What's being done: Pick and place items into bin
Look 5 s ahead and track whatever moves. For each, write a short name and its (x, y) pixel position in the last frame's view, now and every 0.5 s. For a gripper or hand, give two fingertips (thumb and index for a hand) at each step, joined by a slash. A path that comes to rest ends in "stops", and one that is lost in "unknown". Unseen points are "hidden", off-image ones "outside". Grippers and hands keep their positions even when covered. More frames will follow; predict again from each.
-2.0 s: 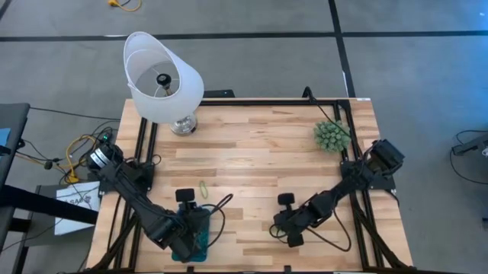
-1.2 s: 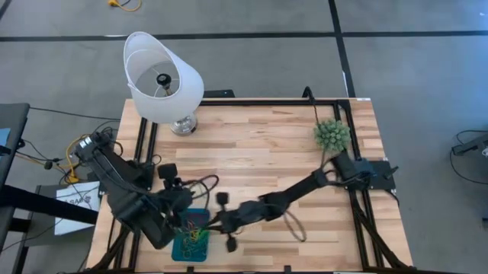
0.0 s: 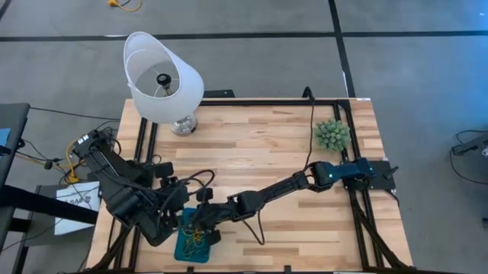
green rubber band: (204, 190) (204, 190) (204, 190) (204, 190) (205, 190) (207, 192) (210, 194) (208, 204) (201, 221) stops
robot's left gripper: (189, 184)/(191, 191) (190, 172)/(192, 179) (182, 160)/(185, 167) (201, 173)/(203, 179) (199, 176)/(201, 181) (202, 178)/(204, 183) (208, 182)/(208, 182) (205, 202)/(205, 202) (198, 212)/(198, 212) (200, 214)/(201, 219) (192, 176)/(193, 183)
robot's right gripper: (191, 223)/(190, 217) (222, 190)/(220, 184) (270, 172)/(270, 166) (279, 186)/(278, 181) (276, 188)/(275, 183) (276, 189)/(275, 184) (276, 189)/(275, 184) (275, 188)/(274, 183) (274, 188)/(274, 183) (274, 188)/(274, 183) (281, 191)/(280, 186)

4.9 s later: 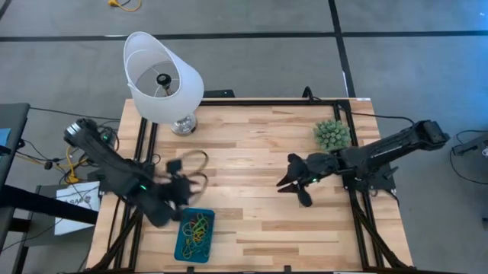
hand on the left: outside outside outside outside outside outside outside (232, 272)/(228, 255) (221, 175)/(210, 159) (197, 115)/(184, 111) (194, 112)/(185, 108)
robot's left gripper: (200, 185)/(201, 192) (181, 170)/(182, 175) (190, 169)/(191, 174) (186, 165)/(186, 170) stops
robot's right gripper: (277, 190)/(276, 186) (307, 184)/(304, 179) (316, 179)/(313, 174) (314, 178)/(311, 173) stops

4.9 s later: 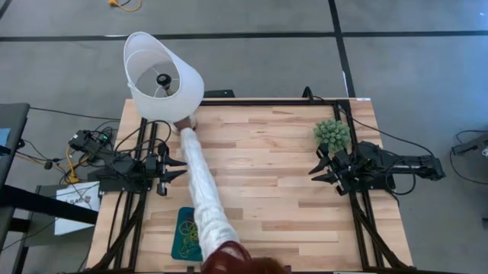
table lamp with white shade: (165, 84) (205, 81) (254, 83) (278, 114) hidden hidden hidden hidden hidden hidden hidden
hand on the left: (187, 111)/(178, 107) (222, 117)/(214, 111) (258, 124)/(250, 116) (281, 146)/(273, 136) outside outside outside outside outside outside outside

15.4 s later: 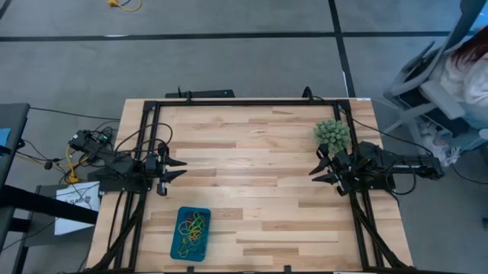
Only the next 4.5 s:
small white cylindrical lamp: hidden hidden (482, 65) (423, 61) (350, 56) (314, 91) (293, 112) stops
hand on the left: outside outside (482, 55)/(486, 63) (422, 51)/(417, 61) (347, 47)/(330, 59) (314, 82)/(296, 94) (303, 94)/(289, 103) (315, 83)/(308, 87) (310, 91)/(304, 95) (305, 100)/(299, 102)
hand on the right: outside outside (475, 106)/(478, 114) (466, 105)/(467, 113) (454, 104)/(452, 112) (399, 75)/(396, 81) (368, 59)/(363, 64) (379, 68)/(375, 74) (406, 89)/(400, 98) (432, 110)/(425, 121)

